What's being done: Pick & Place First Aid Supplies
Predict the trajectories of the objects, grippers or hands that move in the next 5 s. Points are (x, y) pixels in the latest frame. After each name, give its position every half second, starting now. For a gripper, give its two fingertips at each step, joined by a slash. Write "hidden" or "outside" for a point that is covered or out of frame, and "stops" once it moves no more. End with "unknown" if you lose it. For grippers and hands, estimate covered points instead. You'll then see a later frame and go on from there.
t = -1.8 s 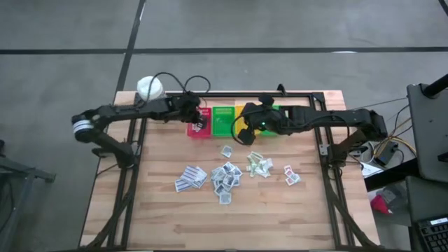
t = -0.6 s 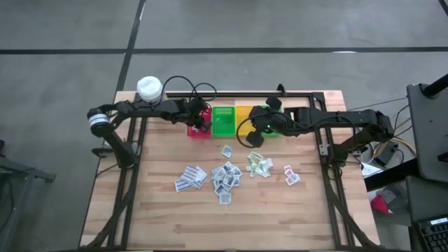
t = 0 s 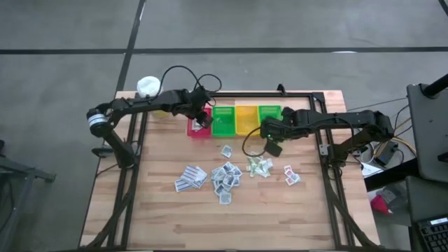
small white and red packet: (293, 179) (293, 179) (293, 179) (293, 179) (293, 179) hidden hidden hidden hidden (288, 172) (284, 163)
robot's left gripper: (199, 113)/(205, 117) (201, 108)/(206, 113) (209, 102)/(212, 107) (204, 102)/(207, 108) stops
robot's right gripper: (274, 133)/(274, 133) (298, 161)/(298, 161) (297, 168)/(297, 167) (293, 172)/(296, 168) (294, 175)/(297, 171) (290, 177)/(292, 172) (293, 177)/(296, 172) (295, 176)/(296, 174) (295, 175)/(295, 175) (287, 174)/(287, 174) (281, 166)/(281, 166)

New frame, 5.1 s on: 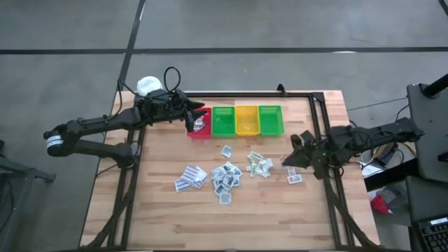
small white and red packet: (283, 161) (272, 144) (254, 128) (231, 116) (215, 110) (214, 110) (214, 111) (214, 111) (214, 111) (202, 109) (194, 111)
robot's left gripper: (204, 105)/(207, 110) (205, 106)/(208, 112) (209, 108)/(210, 114) (210, 109)/(211, 115) (210, 109)/(213, 115) (213, 108)/(215, 114) (215, 109)/(217, 114) (217, 112)/(217, 112) (216, 111)/(216, 111) (205, 110)/(205, 110) (199, 120)/(199, 120)
robot's right gripper: (282, 164)/(282, 164) (273, 148)/(273, 148) (253, 127)/(253, 127) (229, 114)/(229, 114) (217, 109)/(217, 109) (217, 110)/(217, 110) (217, 112)/(217, 112) (217, 112)/(217, 112) (221, 115)/(221, 113) (236, 122)/(238, 115) (250, 120)/(252, 114)

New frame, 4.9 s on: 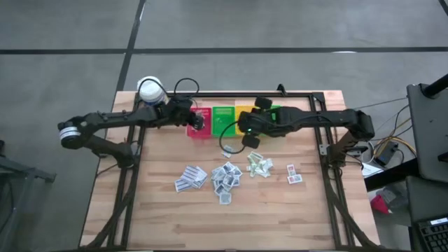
small white and red packet: (194, 111) hidden hidden hidden (199, 127) stops
robot's left gripper: (200, 117)/(200, 117) (199, 123)/(199, 123) (200, 125)/(200, 125) (200, 124)/(200, 124) (198, 122)/(202, 124) (209, 105)/(212, 108) (215, 111)/(216, 115) (207, 117)/(208, 122) (203, 120)/(204, 124) stops
robot's right gripper: (247, 121)/(249, 116) (262, 115)/(264, 111) (269, 115)/(271, 112) (271, 116)/(272, 113) (271, 116)/(273, 113) (279, 135)/(280, 133) (293, 150)/(294, 148) (295, 157)/(297, 153) (294, 163)/(298, 159) (293, 168)/(297, 163) (290, 169)/(294, 164)

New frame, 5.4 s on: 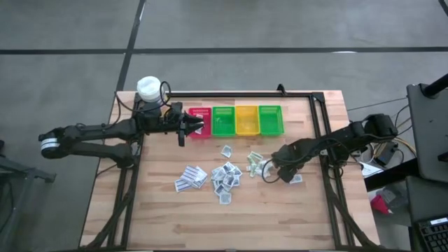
small white and red packet: hidden hidden (291, 172) (291, 172) (292, 172) (292, 172) (290, 169) (279, 154) (269, 140) (255, 128) (237, 122)
robot's left gripper: (203, 120)/(204, 124) (203, 120)/(204, 124) (203, 120)/(204, 124) (203, 120)/(204, 124) (203, 120)/(204, 124) (203, 120)/(204, 124) (203, 120)/(204, 123) (203, 119)/(204, 122) (205, 122)/(205, 126) (212, 120)/(213, 124) (220, 120)/(220, 125)
robot's right gripper: (291, 170)/(295, 165) (291, 168)/(292, 167) (290, 165)/(290, 165) (291, 165)/(292, 164) (291, 167)/(296, 163) (291, 167)/(294, 164) (291, 165)/(291, 165) (286, 160)/(287, 160) (270, 134)/(270, 134) (253, 122)/(253, 122) (233, 114)/(233, 114)

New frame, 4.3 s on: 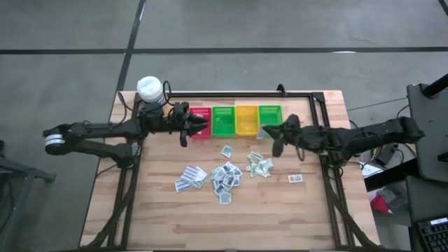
small white and red packet: (262, 131) (244, 125) (225, 118) (220, 118) (221, 118) (214, 116) (194, 112) hidden (204, 121) stops
robot's left gripper: (208, 120)/(209, 125) (218, 120)/(218, 124) (222, 119)/(223, 123) (222, 118)/(223, 121) (222, 120)/(222, 120) (215, 117)/(215, 117) (196, 119)/(196, 119) (200, 123)/(200, 123) (202, 123)/(202, 123) (200, 118)/(204, 120) (204, 99)/(207, 104)
robot's right gripper: (263, 127)/(263, 127) (239, 115)/(239, 115) (226, 114)/(226, 114) (221, 116)/(221, 116) (221, 117)/(222, 117) (233, 123)/(235, 118) (252, 121)/(253, 117) (254, 122)/(255, 119) (255, 122)/(256, 119) (265, 127)/(266, 124) (291, 157)/(291, 155)

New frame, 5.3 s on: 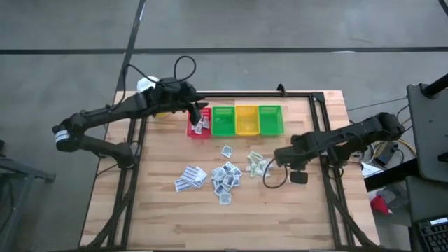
robot's right gripper: (294, 166)/(294, 163) (298, 171)/(299, 167) (296, 177)/(296, 171) (296, 178)/(295, 172) (296, 177)/(296, 173) (296, 175)/(296, 175) (295, 177)/(295, 177) (297, 180)/(298, 179) (296, 179)/(299, 175) (299, 179)/(302, 176) (300, 178)/(301, 177)

